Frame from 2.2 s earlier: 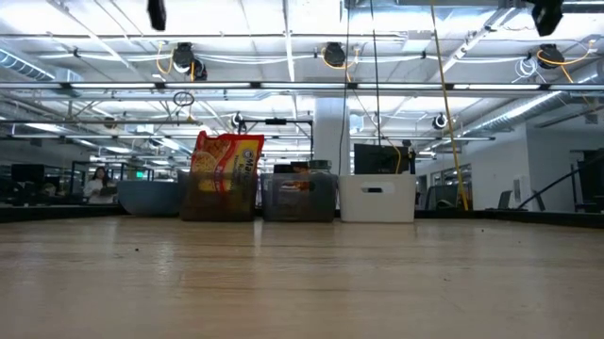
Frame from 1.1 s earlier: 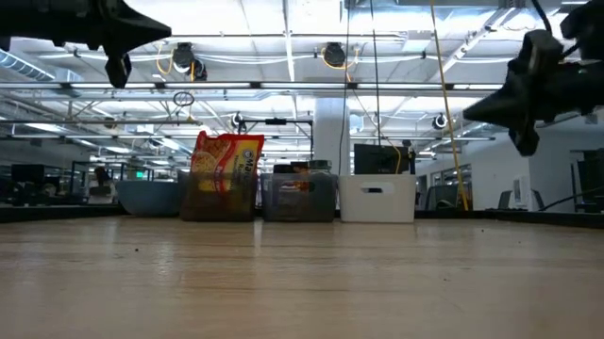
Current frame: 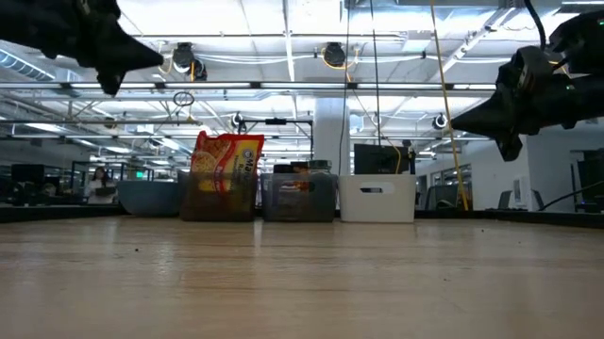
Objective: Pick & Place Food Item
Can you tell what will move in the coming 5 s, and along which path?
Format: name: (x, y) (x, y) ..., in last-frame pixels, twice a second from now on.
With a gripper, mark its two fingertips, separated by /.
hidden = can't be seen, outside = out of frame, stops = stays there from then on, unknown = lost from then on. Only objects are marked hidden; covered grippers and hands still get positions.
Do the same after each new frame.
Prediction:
robot's left gripper: (164, 63)/(164, 62) (156, 55)/(155, 51) (154, 85)/(152, 81) stops
robot's right gripper: (455, 161)/(455, 161) (450, 150)/(450, 150) stops

